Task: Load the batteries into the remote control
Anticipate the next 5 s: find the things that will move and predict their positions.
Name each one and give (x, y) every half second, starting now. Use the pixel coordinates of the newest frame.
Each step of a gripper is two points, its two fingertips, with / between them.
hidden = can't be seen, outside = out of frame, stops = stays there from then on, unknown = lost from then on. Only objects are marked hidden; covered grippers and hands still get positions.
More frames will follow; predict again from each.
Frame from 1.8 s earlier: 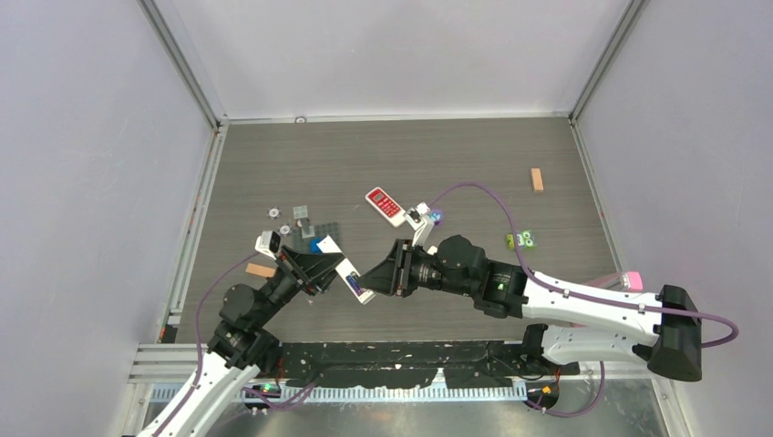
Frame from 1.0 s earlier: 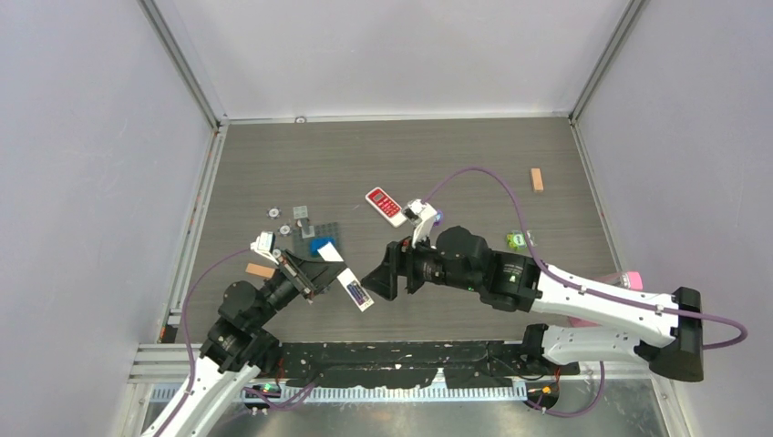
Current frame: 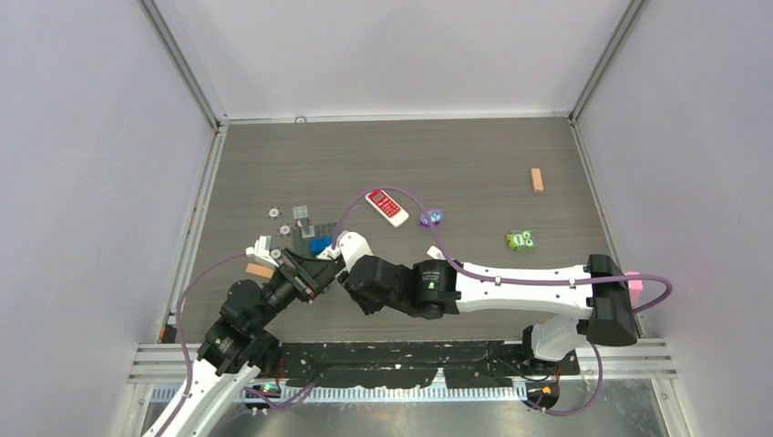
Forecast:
white remote control body: (347, 280) hidden hidden (379, 309) stops
robot's left gripper: (336, 271)/(342, 260) (295, 287)/(311, 266) (288, 285)/(306, 264) (288, 280)/(308, 262) (296, 280)/(317, 267) (322, 299)/(341, 290) (326, 299)/(344, 291) stops
robot's right gripper: (354, 294)/(364, 283) (385, 309)/(389, 296) (396, 318)/(396, 305) (396, 317)/(397, 301) (393, 291)/(396, 286) (393, 302)/(395, 302) stops

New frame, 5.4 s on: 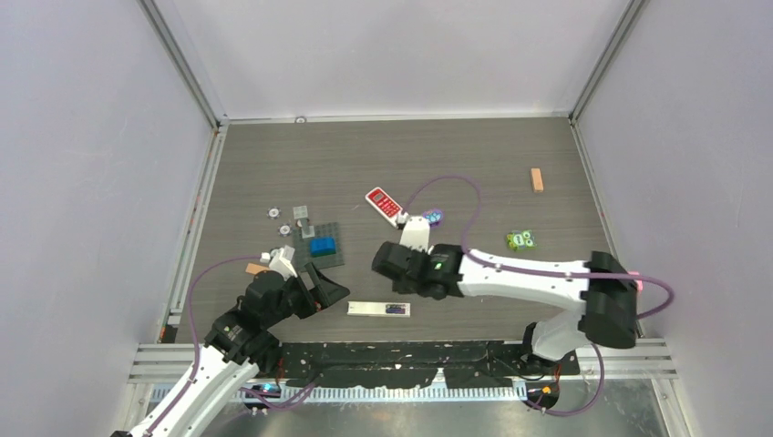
white battery cover: hidden hidden (454, 266) (453, 267) (452, 268) (452, 268) (450, 269) (449, 272) (432, 275) (407, 288) (390, 300)
robot's left gripper: (328, 299)/(347, 289) (327, 299)/(347, 290) (327, 295)/(347, 285) (325, 290)/(346, 282) (323, 289)/(345, 282) (323, 289)/(345, 282) (323, 289)/(345, 282) (324, 289)/(345, 281) (333, 288)/(354, 282) (351, 282)/(365, 278) (360, 287)/(368, 283)
robot's right gripper: (399, 278)/(404, 278) (427, 253)/(456, 235) (437, 259)/(451, 238) (437, 261)/(450, 242) (431, 258)/(446, 237) (432, 269)/(444, 250) (432, 269)/(440, 255) (433, 266)/(438, 258) (416, 270)/(420, 260) (385, 291)/(388, 280) (372, 297)/(375, 286)

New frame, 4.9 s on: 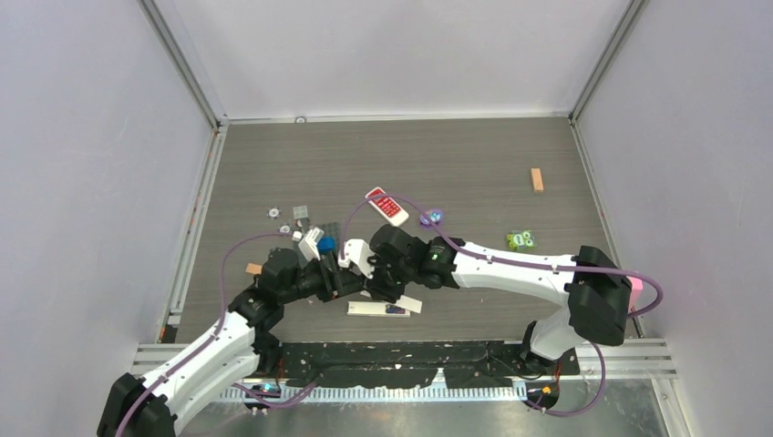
white battery cover: (391, 299) (383, 301) (379, 295) (376, 286) (374, 277) (372, 275) (371, 282) (381, 302) stops
robot's left gripper: (359, 287)/(368, 283) (364, 286)/(365, 286) (360, 285)/(361, 285) (352, 274)/(352, 274) (346, 269)/(346, 268) (345, 268)/(345, 267) (343, 273)/(346, 266) (326, 294)/(342, 286) (327, 307)/(343, 297) (328, 305)/(344, 296) (334, 299)/(347, 292)
robot's right gripper: (374, 297)/(376, 286) (366, 297)/(369, 286) (379, 300)/(393, 273) (401, 276)/(421, 274) (391, 268)/(399, 269) (392, 270)/(396, 271) (393, 275)/(394, 275) (395, 297)/(396, 297) stops

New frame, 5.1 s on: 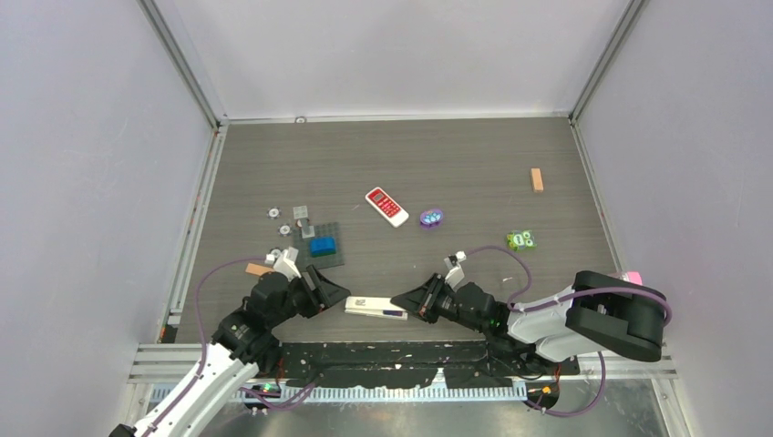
robot's left gripper: (334, 298)/(348, 291) (336, 298)/(348, 290) (335, 299)/(348, 292) (334, 302)/(347, 296) (337, 306)/(349, 302) (342, 307)/(353, 303) (348, 308)/(355, 306) (352, 307)/(357, 306) stops
robot's right gripper: (392, 300)/(392, 301) (391, 304)/(392, 305) (392, 304)/(393, 304) (394, 305)/(395, 306) (394, 305)/(395, 306) (396, 305)/(397, 305) (397, 306)/(398, 307) (395, 303)/(408, 309) (410, 309)/(428, 313) (411, 311)/(418, 311) (410, 312)/(418, 312)

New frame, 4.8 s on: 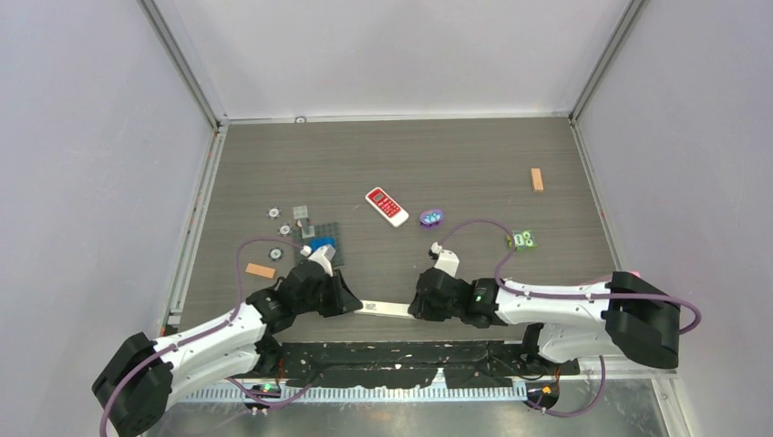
robot's right gripper: (411, 311)/(418, 312) (405, 311)/(419, 312) (404, 310)/(419, 312) (400, 310)/(419, 312) (400, 310)/(419, 312) (398, 302)/(421, 304) (400, 296)/(423, 300) (396, 304)/(422, 303) (413, 318)/(440, 312) (413, 319)/(438, 317) (413, 331)/(428, 333)

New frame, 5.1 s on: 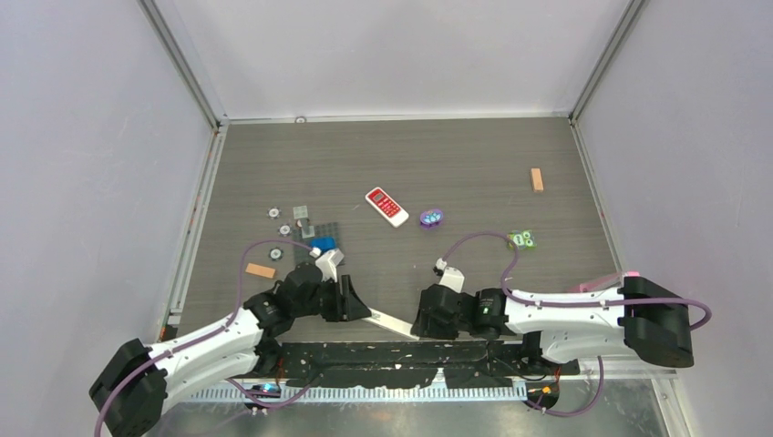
white remote control body: (391, 324) (391, 321) (390, 315) (391, 314) (391, 314) (391, 314) (389, 313) (384, 312) stops
white battery cover: (391, 322) (391, 320) (390, 315) (391, 314) (391, 314) (391, 314) (389, 313) (384, 311) stops
robot's left gripper: (361, 312)/(370, 311) (362, 312)/(367, 312) (359, 316)/(365, 315) (358, 317)/(363, 316) (358, 317)/(363, 316) (359, 317)/(363, 316) (362, 318)/(365, 316) (358, 317)/(364, 315) (341, 296)/(362, 293) (306, 283)/(332, 279) (280, 284)/(307, 279)
robot's right gripper: (413, 332)/(427, 333) (412, 331)/(422, 333) (412, 311)/(421, 312) (410, 306)/(428, 306) (413, 310)/(425, 309) (414, 310)/(422, 310) (415, 310)/(422, 310) (412, 301)/(419, 302) (395, 305)/(423, 300) (383, 322)/(397, 296) (387, 320)/(391, 303)

